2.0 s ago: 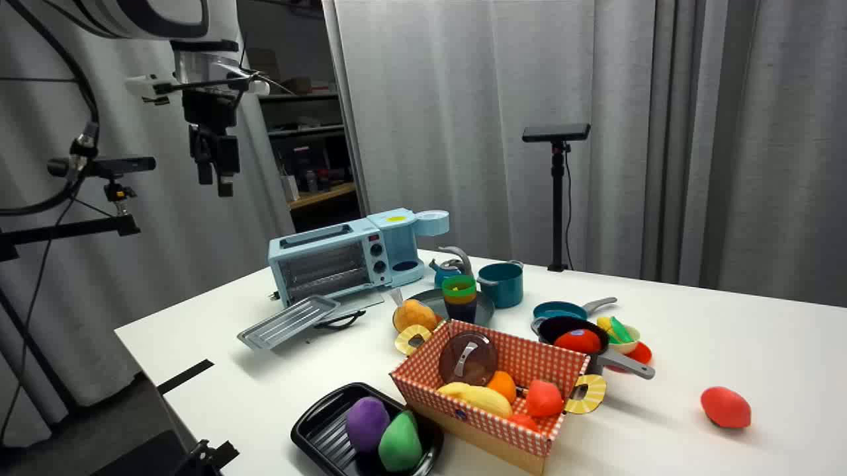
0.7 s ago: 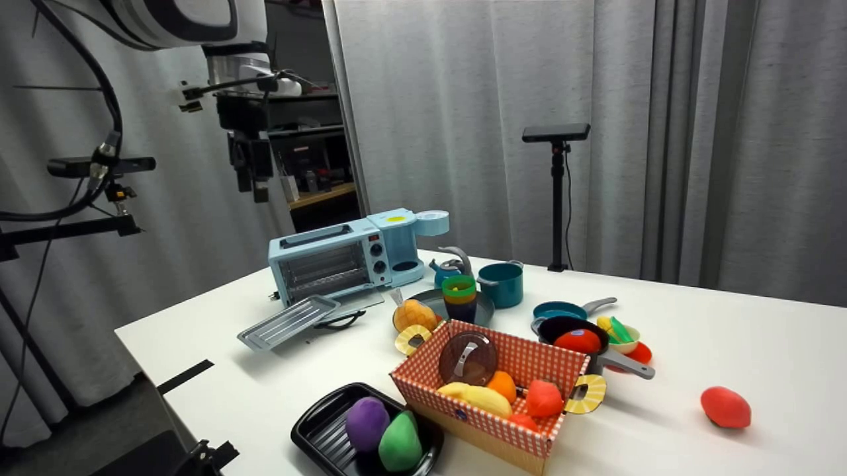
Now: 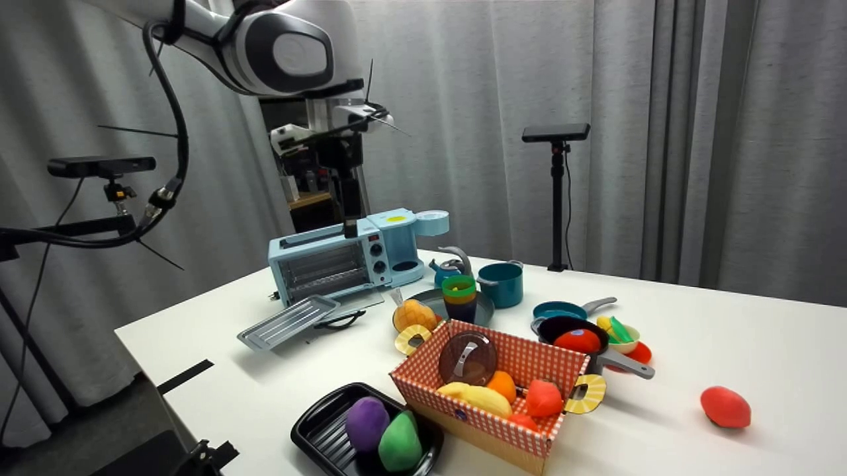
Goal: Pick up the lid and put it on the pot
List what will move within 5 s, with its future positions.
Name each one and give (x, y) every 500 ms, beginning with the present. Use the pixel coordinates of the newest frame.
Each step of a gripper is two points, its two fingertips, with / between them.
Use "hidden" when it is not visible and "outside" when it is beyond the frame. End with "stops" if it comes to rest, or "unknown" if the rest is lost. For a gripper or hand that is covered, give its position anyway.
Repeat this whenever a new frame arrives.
gripper: (352, 235)/(342, 219) (393, 261)/(382, 249) (414, 264)/(407, 255) (410, 264)/(405, 255) (443, 287)/(434, 274) (474, 334)/(463, 317) (476, 339)/(463, 325) (479, 340)/(458, 328) (488, 341)/(462, 330) (487, 348)/(461, 335) (485, 363)/(459, 345)

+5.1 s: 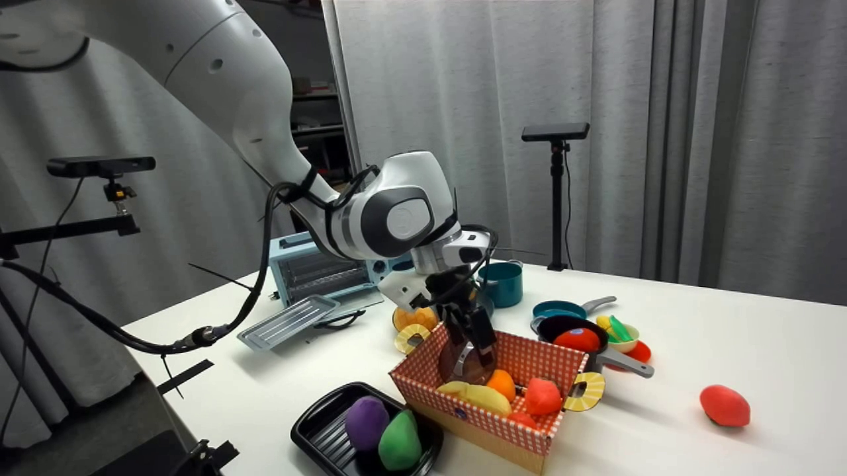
glass pot lid: (467, 361) (457, 358) (451, 358) (450, 359) (458, 366) (477, 370) (486, 349) (496, 327) (515, 291) (548, 284) (556, 310)
red checkered basket: (491, 391) (476, 386) (467, 386) (467, 382) (469, 384) (473, 386) stops
yellow plush banana: (476, 399) (463, 393) (453, 391) (454, 390) (457, 392) (459, 391) (453, 384) (447, 377) (447, 368) stops
plush orange: (500, 389) (487, 383) (479, 382) (479, 380) (486, 383) (499, 389) stops
red plush apple: (543, 398) (526, 393) (516, 393) (516, 389) (518, 390) (526, 395) (529, 398) stops
gripper: (486, 362)/(459, 344) (459, 344)/(435, 328) (458, 344)/(434, 328) (455, 350)/(432, 334) (454, 357)/(442, 348) (479, 373)/(475, 369) (483, 378)/(478, 374) (496, 336)/(492, 332) (515, 280)/(511, 277) (558, 270)/(553, 267) (555, 307)/(551, 304)

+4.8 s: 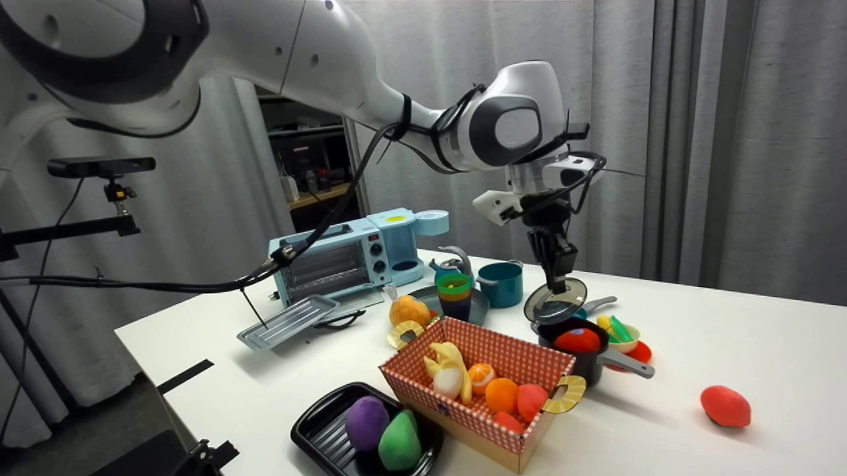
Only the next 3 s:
glass pot lid: (556, 300) (556, 325) (564, 331) (572, 336) (566, 337) (576, 338) (577, 338)
gripper: (560, 293)/(556, 289) (561, 319)/(557, 315) (581, 318)/(579, 314) (581, 331)/(580, 326) (570, 338)/(570, 333) (556, 317)/(557, 312) (575, 294)/(572, 286)

